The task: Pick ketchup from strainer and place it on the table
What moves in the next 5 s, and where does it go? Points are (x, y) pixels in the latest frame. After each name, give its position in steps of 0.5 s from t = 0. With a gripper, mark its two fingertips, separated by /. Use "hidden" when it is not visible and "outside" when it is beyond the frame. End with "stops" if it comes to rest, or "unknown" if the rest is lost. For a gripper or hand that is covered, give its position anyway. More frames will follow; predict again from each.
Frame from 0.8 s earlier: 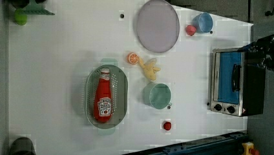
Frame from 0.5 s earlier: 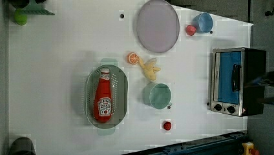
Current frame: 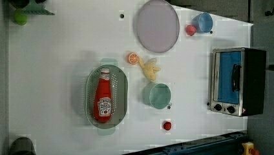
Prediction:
red ketchup bottle: (103, 98) (103, 98) (103, 98) (103, 98) (103, 98) (103, 97) (103, 96) (107, 95) (122, 100) (147, 86) (183, 60)
black robot gripper: (265, 69)/(273, 68) (186, 87)/(199, 86) (141, 102)/(151, 103) (112, 107)/(121, 110) (98, 113)/(109, 114) (96, 111)/(108, 111) (95, 108)/(107, 108) (98, 106)/(110, 107) (112, 112)/(124, 113) (137, 97)/(149, 99) (172, 68)/(185, 72)

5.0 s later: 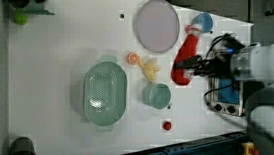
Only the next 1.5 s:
red ketchup bottle: (186, 58) (205, 63) (215, 68) (199, 72)
black robot gripper: (175, 66)/(188, 70) (196, 67)/(208, 73) (207, 70)/(218, 77) (191, 76)/(202, 81)

